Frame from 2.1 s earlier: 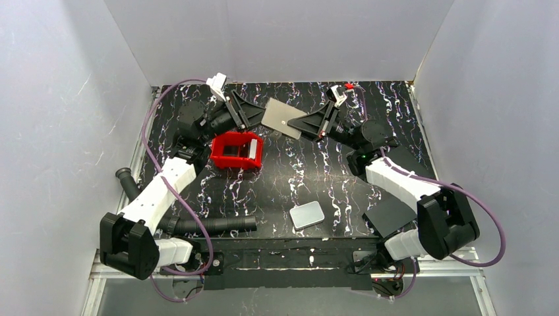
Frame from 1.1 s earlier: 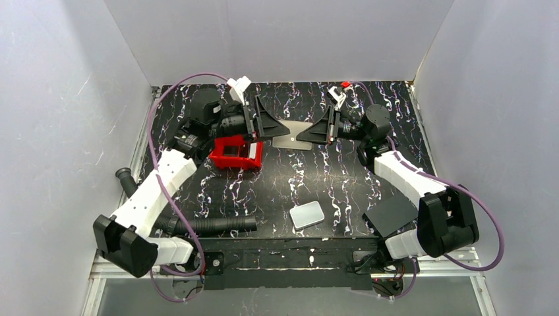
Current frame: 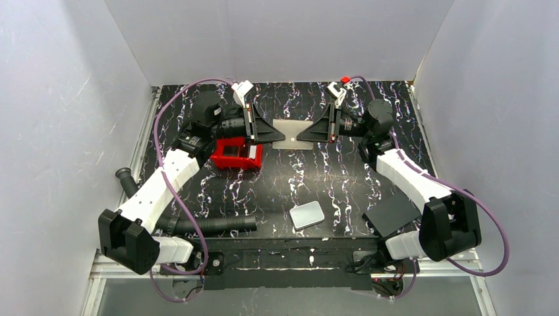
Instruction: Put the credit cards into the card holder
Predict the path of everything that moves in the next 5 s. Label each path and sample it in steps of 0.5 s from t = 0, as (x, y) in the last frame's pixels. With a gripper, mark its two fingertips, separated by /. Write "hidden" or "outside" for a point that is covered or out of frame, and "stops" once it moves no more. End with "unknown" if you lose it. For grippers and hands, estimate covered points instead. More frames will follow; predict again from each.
grey card holder: (293, 134) (283, 123) (280, 117) (282, 117) (283, 117) (284, 119) (284, 128) (292, 141) (299, 154) (301, 166) (301, 170)
robot's left gripper: (284, 137)/(285, 137) (272, 126)/(273, 125) (274, 119)/(275, 117) (275, 121)/(275, 118) (275, 121)/(276, 119) (275, 124)/(276, 122) (276, 133)/(277, 132) (288, 147)/(290, 146) (295, 159)/(297, 158) (295, 168)/(296, 167) (294, 170)/(296, 169)
robot's right gripper: (296, 136)/(296, 136) (300, 133)/(307, 133) (289, 135)/(291, 135) (286, 130)/(290, 128) (283, 130)/(284, 129) (284, 138)/(284, 138) (287, 148)/(287, 148) (301, 155)/(301, 155) (310, 165)/(310, 165) (306, 173)/(306, 173) (303, 172)/(303, 172)

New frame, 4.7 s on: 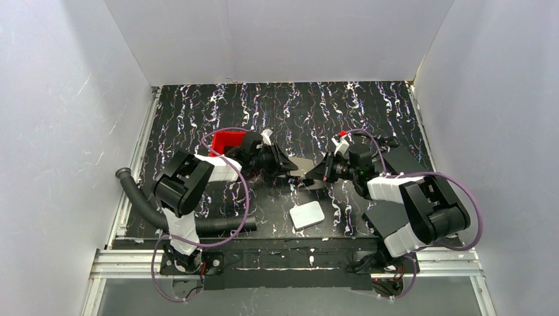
robot's right gripper: (306, 174)/(306, 174) (303, 172)/(303, 172) (301, 171)/(301, 171) (301, 170)/(301, 170) (300, 172)/(300, 172) (302, 173)/(302, 173) (302, 172)/(305, 171) (306, 169)/(315, 167) (309, 166)/(316, 165) (303, 171)/(303, 171) (302, 172)/(302, 172)

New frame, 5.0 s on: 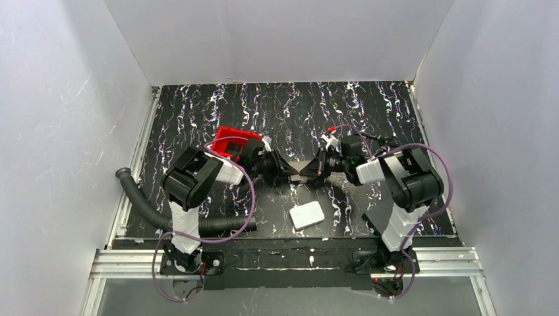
grey card holder: (301, 171) (301, 171) (301, 171) (306, 174) (310, 169) (305, 142) (306, 133) (305, 139) (303, 149) (301, 153) (294, 150)
robot's left gripper: (296, 175)/(297, 173) (295, 175)/(297, 174) (295, 175)/(297, 174) (298, 175)/(300, 173) (299, 169)/(301, 167) (299, 145)/(300, 143) (302, 135)/(303, 134) (286, 149)/(299, 142) (292, 166)/(297, 164) (293, 161)/(295, 161) (276, 156)/(279, 156)
robot's right gripper: (300, 173)/(300, 173) (301, 175)/(301, 175) (301, 172)/(301, 173) (312, 162)/(322, 165) (317, 170)/(327, 184) (320, 126)/(319, 136) (314, 121)/(314, 123) (305, 126)/(305, 127) (301, 146)/(301, 146) (298, 141)/(301, 142) (302, 146)/(308, 149)

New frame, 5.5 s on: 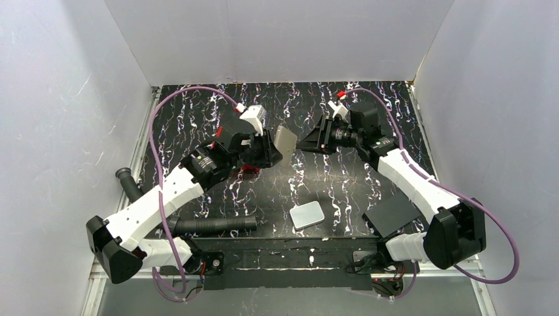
grey card holder: (285, 144) (286, 145) (286, 145) (295, 154) (304, 164) (311, 171) stops
robot's left gripper: (277, 155)/(280, 155) (278, 156)/(282, 156) (278, 156)/(281, 156) (278, 156)/(281, 156) (291, 159)/(294, 159) (307, 175)/(310, 174) (307, 181)/(310, 180) stops
robot's right gripper: (297, 145)/(301, 147) (295, 148)/(298, 149) (294, 152)/(296, 153) (295, 151)/(295, 151) (310, 157)/(310, 157) (320, 175)/(320, 175) (317, 180)/(317, 180) (318, 175)/(318, 175) stops

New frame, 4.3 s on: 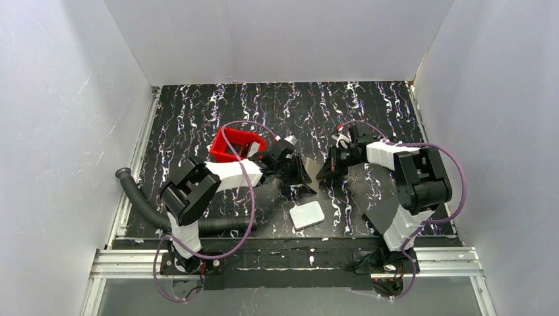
robot's right gripper: (317, 176)/(317, 176) (314, 174)/(314, 174) (312, 175)/(312, 175) (311, 176)/(311, 176) (310, 177)/(310, 177) (301, 175)/(306, 173) (301, 174)/(309, 171) (301, 177)/(309, 174) (313, 174)/(317, 174) (309, 177)/(316, 175) (313, 174)/(313, 174)

